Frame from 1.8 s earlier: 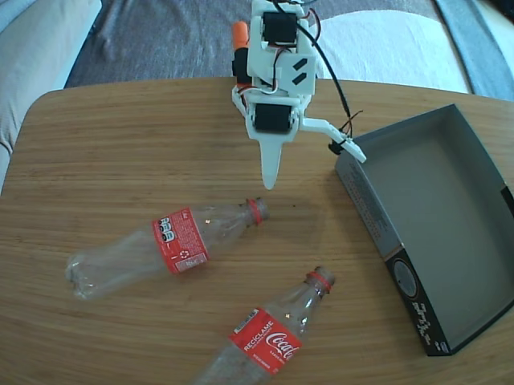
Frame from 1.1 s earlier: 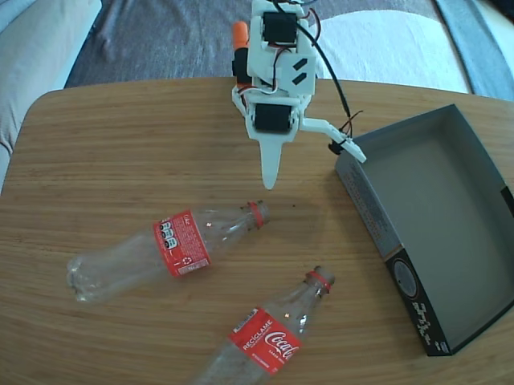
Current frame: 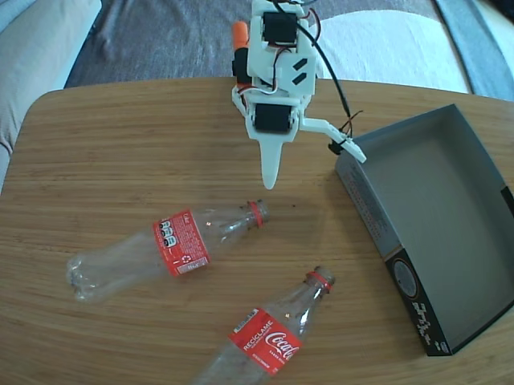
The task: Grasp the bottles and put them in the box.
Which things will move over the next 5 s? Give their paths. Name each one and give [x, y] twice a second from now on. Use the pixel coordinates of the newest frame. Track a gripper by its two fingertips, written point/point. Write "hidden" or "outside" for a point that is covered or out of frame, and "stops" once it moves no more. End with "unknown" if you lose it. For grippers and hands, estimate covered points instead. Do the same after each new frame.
gripper: [274, 187]/[274, 187] [276, 181]/[276, 181] [304, 208]/[305, 229] [336, 209]/[366, 254] [334, 219]/[366, 267] [307, 234]/[338, 283] [298, 239]/[330, 282] [304, 263]/[337, 306] [312, 271]/[346, 311] [310, 271]/[341, 312] [301, 270]/[330, 310]

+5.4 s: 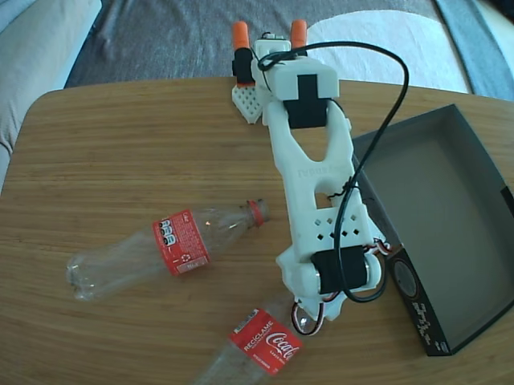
clear Coca-Cola bottle: [252, 353] [245, 356] [237, 360] [230, 363] [273, 345] [336, 316] [432, 247] [464, 188] [451, 200] [448, 219] [447, 238]
gripper: [298, 273]/[325, 313] [297, 273]/[314, 298] [295, 274]/[305, 289] [290, 280]/[300, 297] [296, 265]/[309, 283] [362, 203]/[382, 216] [412, 132]/[433, 134] [401, 105]/[419, 105] [391, 119]/[409, 120] [394, 136]/[411, 137] [398, 156]/[415, 157]

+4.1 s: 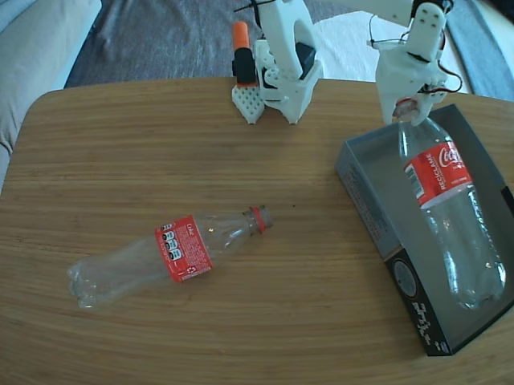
clear Coca-Cola bottle: [448, 204] [447, 223] [446, 242] [444, 246] [440, 248] [446, 246] [443, 246] [434, 248] stops
gripper: [391, 124]/[408, 125] [397, 140]/[413, 141] [396, 159]/[412, 160] [393, 161]/[410, 163] [391, 162]/[411, 165] [396, 166]/[433, 174] [382, 181]/[422, 197] [315, 177]/[349, 210] [284, 149]/[309, 182] [273, 158]/[294, 193] [272, 164]/[288, 201]

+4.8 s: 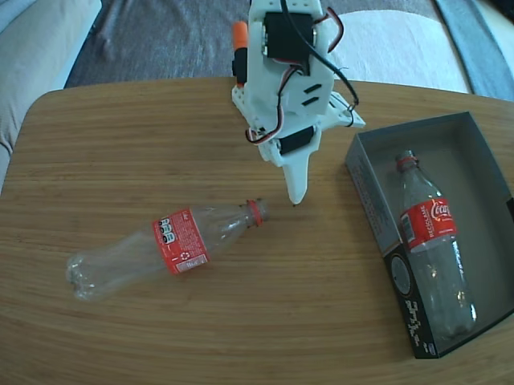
clear Coca-Cola bottle: [164, 248] [165, 253] [167, 257] [167, 257] [166, 255] [165, 254] [164, 252] [164, 251] [164, 251] [162, 250] [157, 258]
gripper: [272, 165]/[292, 200] [272, 170]/[285, 208] [270, 184]/[284, 232] [260, 203]/[272, 254] [255, 204]/[270, 252] [254, 199]/[268, 246] [255, 204]/[269, 251] [251, 210]/[263, 257] [247, 209]/[258, 256] [249, 207]/[253, 225] [244, 215]/[248, 234]

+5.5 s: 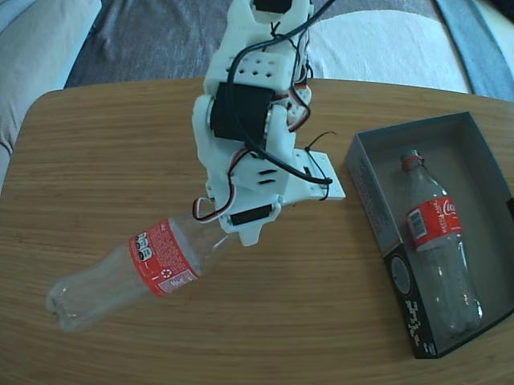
clear Coca-Cola bottle: [148, 265] [207, 301] [373, 251] [509, 204] [512, 193] [512, 209] [504, 222] [504, 221] [497, 219] [491, 219] [477, 224]
gripper: [243, 215]/[248, 236] [308, 213]/[323, 231] [437, 166]/[460, 172] [465, 119]/[484, 117] [461, 124]/[478, 123] [462, 138]/[478, 137] [455, 149]/[471, 149] [457, 148]/[473, 148] [446, 146]/[461, 146] [447, 144]/[462, 143] [447, 143]/[475, 147]

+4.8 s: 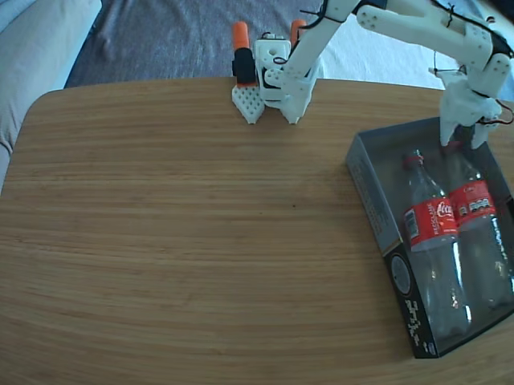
gripper: [447, 143]/[473, 147] [446, 152]/[475, 158] [443, 153]/[476, 164] [403, 150]/[420, 160] [350, 153]/[350, 153] [291, 157]/[291, 157] [255, 155]/[255, 156] [255, 161]/[255, 161] [275, 172]/[275, 172] [276, 185]/[276, 186] [276, 186]/[275, 186]

